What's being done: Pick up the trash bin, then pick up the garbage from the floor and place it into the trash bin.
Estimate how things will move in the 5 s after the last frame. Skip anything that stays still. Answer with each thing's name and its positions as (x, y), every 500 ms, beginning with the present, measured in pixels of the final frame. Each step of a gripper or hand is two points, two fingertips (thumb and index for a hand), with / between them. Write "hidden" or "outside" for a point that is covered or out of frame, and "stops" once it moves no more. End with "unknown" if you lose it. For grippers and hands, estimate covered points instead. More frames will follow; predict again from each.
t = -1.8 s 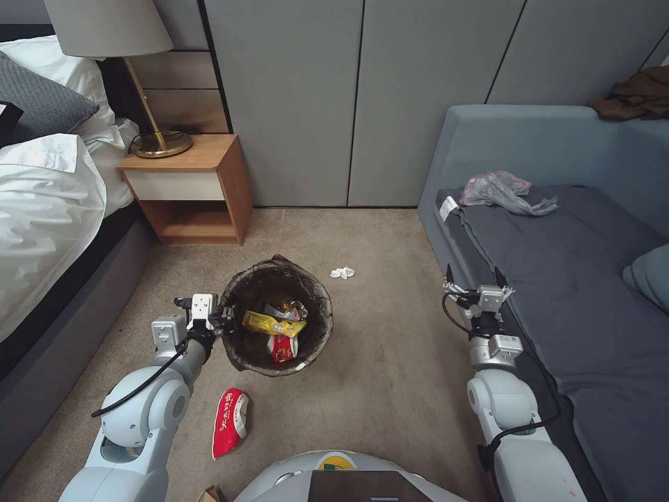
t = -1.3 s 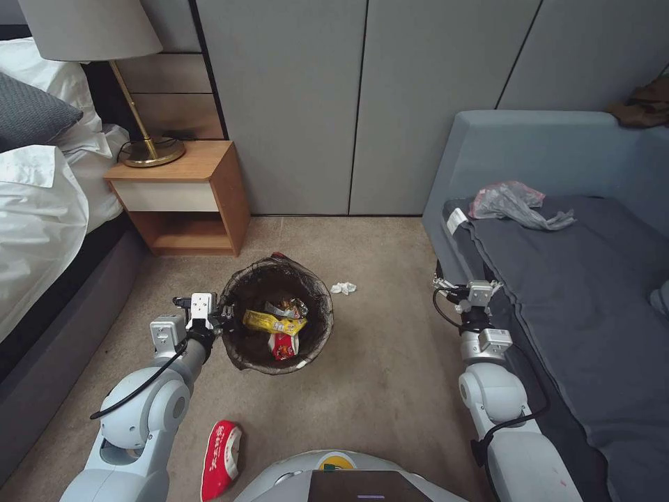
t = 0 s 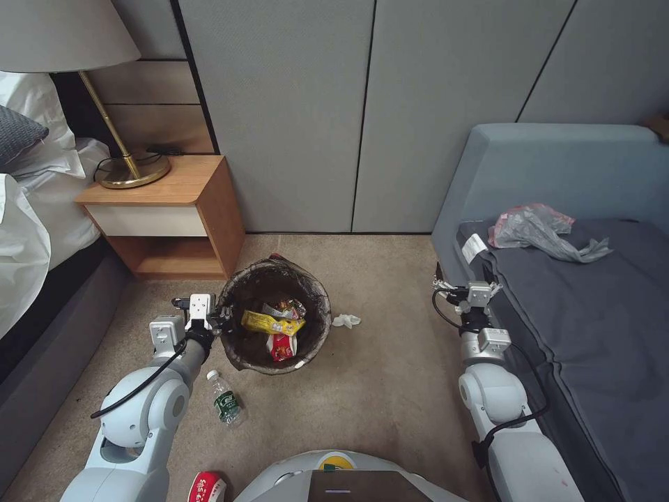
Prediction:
crumpled white tissue: (346, 321) (347, 334) (349, 362) (349, 371) (349, 371) (349, 371) (349, 371) (349, 373) stops
clear plastic bottle with green label: (226, 401) (219, 419) (209, 468) (205, 480) stops
robot's right gripper: (485, 264)/(441, 261) (486, 264)/(441, 261) (484, 265)/(440, 263) (442, 287)/(404, 289) (393, 314)/(364, 307) (379, 329)/(351, 320) (384, 352)/(354, 350) (381, 361)/(352, 373) (374, 358)/(350, 380) (372, 358)/(347, 381) (368, 357)/(344, 380)

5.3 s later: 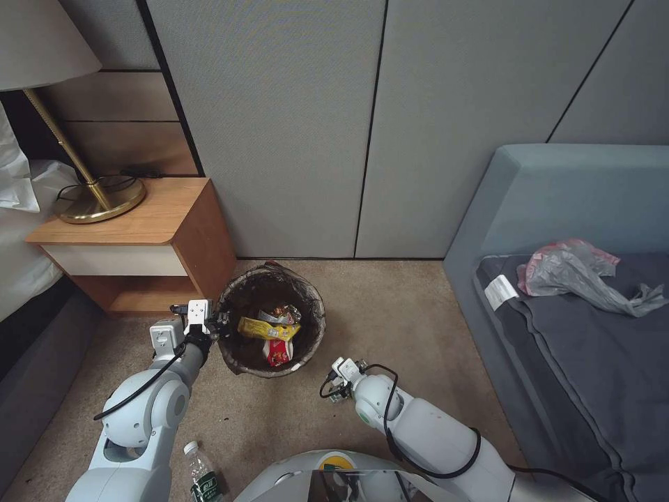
crumpled white tissue: hidden hidden hidden hidden hidden (376, 297) (357, 233) (282, 254) (256, 287) (260, 297) (257, 293)
robot's right gripper: (363, 360)/(339, 383) (351, 374)/(335, 392) (357, 383)/(342, 399) (368, 376)/(361, 384) (370, 375)/(370, 375) (368, 366)/(368, 366) (371, 246)/(370, 246) (260, 227)/(260, 227) (270, 291)/(270, 291) (264, 296)/(264, 296) (274, 278)/(260, 295)

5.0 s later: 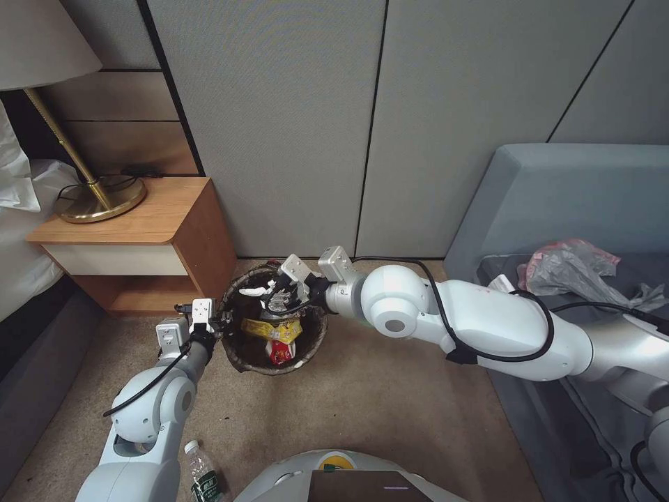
crumpled white tissue: (257, 293) (254, 287) (255, 276) (256, 284) (257, 286) (261, 289) (269, 303) (274, 324) (272, 330) (271, 335) (271, 337)
robot's left gripper: (234, 301)/(234, 301) (234, 301)/(234, 301) (233, 300)/(233, 300) (232, 300)/(232, 300) (233, 300)/(233, 300) (239, 300)/(239, 300) (218, 285)/(219, 285) (227, 291)/(227, 291) (228, 289)/(228, 289) (229, 290)/(229, 290) (227, 285)/(227, 285)
robot's right gripper: (274, 278)/(260, 295) (287, 255)/(255, 287) (292, 239)/(258, 270) (289, 255)/(257, 285) (290, 258)/(258, 288) (291, 262)/(260, 292) (289, 261)/(260, 293) (308, 261)/(279, 288) (303, 265)/(274, 290) (324, 216)/(289, 236) (446, 200)/(404, 208)

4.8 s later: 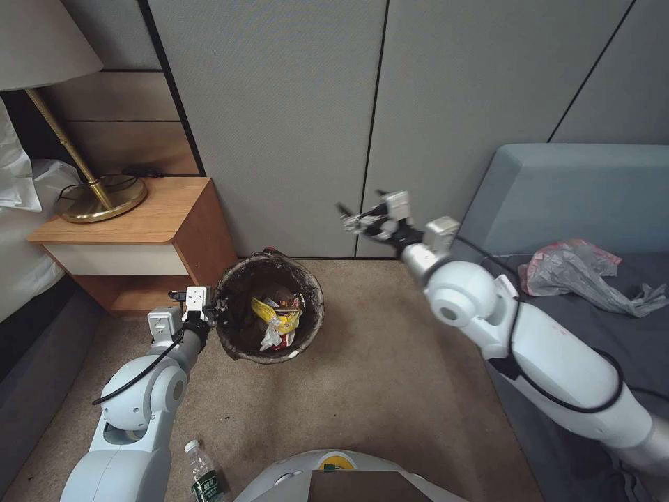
clear plastic bottle with green label: (205, 480) (205, 480) (205, 480) (205, 480) (207, 478) (210, 474) (220, 465) (231, 454) (243, 443) (261, 431) (279, 420)
robot's left gripper: (228, 286)/(228, 286) (230, 292)/(230, 292) (235, 297)/(235, 297) (234, 295)/(234, 295) (229, 293)/(229, 293) (231, 297)/(231, 297) (233, 299)/(233, 299) (231, 296)/(232, 296) stops
robot's right gripper: (399, 186)/(360, 197) (484, 252)/(440, 252) (485, 266)/(440, 263) (476, 265)/(431, 264) (473, 274)/(429, 273) (464, 273)/(422, 272) (461, 276)/(419, 275) stops

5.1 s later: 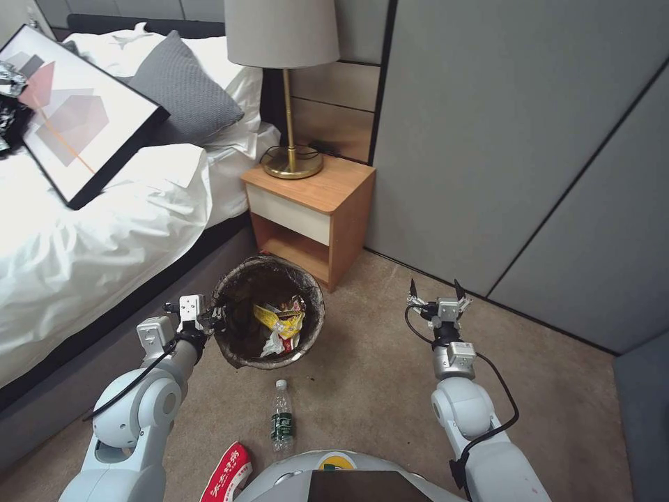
clear plastic bottle with green label: (282, 418) (301, 412) (319, 409) (325, 408) (331, 408) (331, 379) (331, 355) (331, 355) (331, 355) (344, 358) (359, 362)
human hand: outside outside outside outside (50, 22)/(51, 29) (61, 22)/(62, 29) (66, 22)/(67, 29) (67, 22)/(68, 29) (67, 22)/(68, 29) (103, 20)/(104, 28) (148, 19)/(148, 26)
robot's right gripper: (455, 279)/(413, 278) (454, 280)/(412, 279) (456, 279)/(414, 278) (458, 280)/(416, 278) (456, 280)/(415, 279) (454, 282)/(413, 280) (454, 282)/(413, 280) (413, 264)/(379, 264) (375, 274)/(343, 276) (378, 280)/(346, 282) (376, 281)/(345, 284)

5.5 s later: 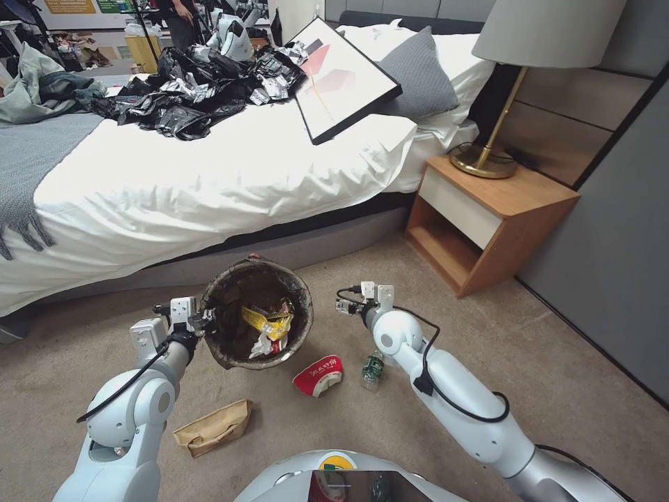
clear plastic bottle with green label: (374, 366) (374, 366) (374, 366) (375, 367) (379, 370) (377, 361) (354, 308) (330, 255) (312, 248) (296, 270) (280, 292)
robot's right gripper: (376, 282)/(344, 285) (375, 321)/(345, 315) (399, 340)/(368, 333) (395, 354)/(365, 347) (392, 366)/(370, 360) (381, 361)/(369, 357) (383, 347)/(372, 345) (372, 259)/(361, 260) (280, 263)/(269, 271) (287, 292)/(276, 299) (278, 299)/(266, 305)

